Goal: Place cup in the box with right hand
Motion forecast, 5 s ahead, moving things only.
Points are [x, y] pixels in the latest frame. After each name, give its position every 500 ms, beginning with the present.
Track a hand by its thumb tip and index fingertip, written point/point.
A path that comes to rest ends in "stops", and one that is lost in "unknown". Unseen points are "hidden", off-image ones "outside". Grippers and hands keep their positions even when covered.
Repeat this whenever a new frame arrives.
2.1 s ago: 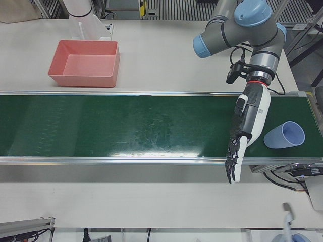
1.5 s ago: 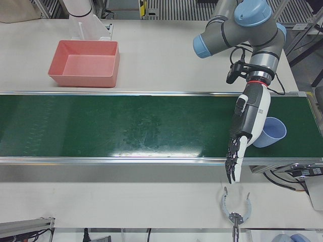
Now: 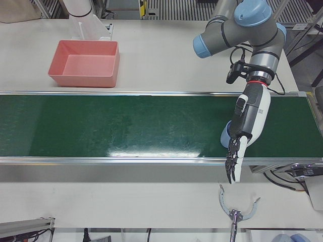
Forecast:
blue plastic cup: [235, 133] [229, 133] [217, 133] [204, 133] [193, 133] [181, 133] [170, 133] [160, 133] [150, 133] [139, 133] [128, 133]

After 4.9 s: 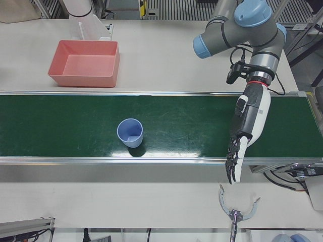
blue plastic cup: [130, 133] [119, 133] [108, 133] [97, 133] [87, 133] [76, 133] [65, 133] [52, 133] [41, 133] [31, 133] [21, 133]

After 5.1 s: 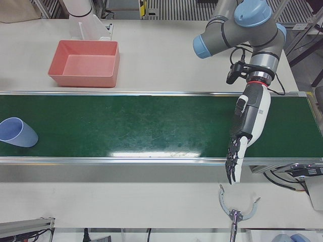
blue plastic cup: [18, 133] [11, 133] [4, 133] [0, 133] hidden hidden hidden hidden hidden hidden hidden

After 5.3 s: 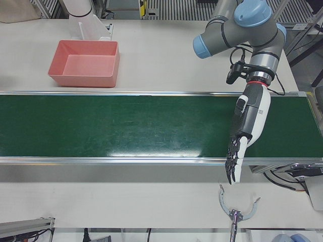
blue plastic cup: hidden hidden hidden [1, 48] [23, 43] [46, 38] [57, 35] [58, 35] [59, 36] [60, 40] [66, 49]
left robot hand: outside outside outside outside outside [59, 20]/[70, 41] [57, 19]/[71, 41] [54, 16]/[71, 43] [51, 16]/[73, 44] [51, 20]/[74, 48] [46, 15]/[69, 44]

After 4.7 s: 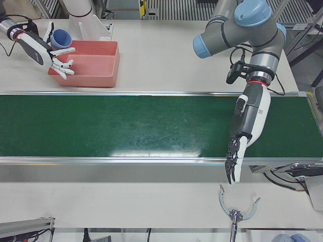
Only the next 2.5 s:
blue plastic cup: [61, 41] [69, 54] [72, 58] stops
left robot hand: [51, 22]/[75, 49] [42, 11]/[65, 40] outside outside outside outside

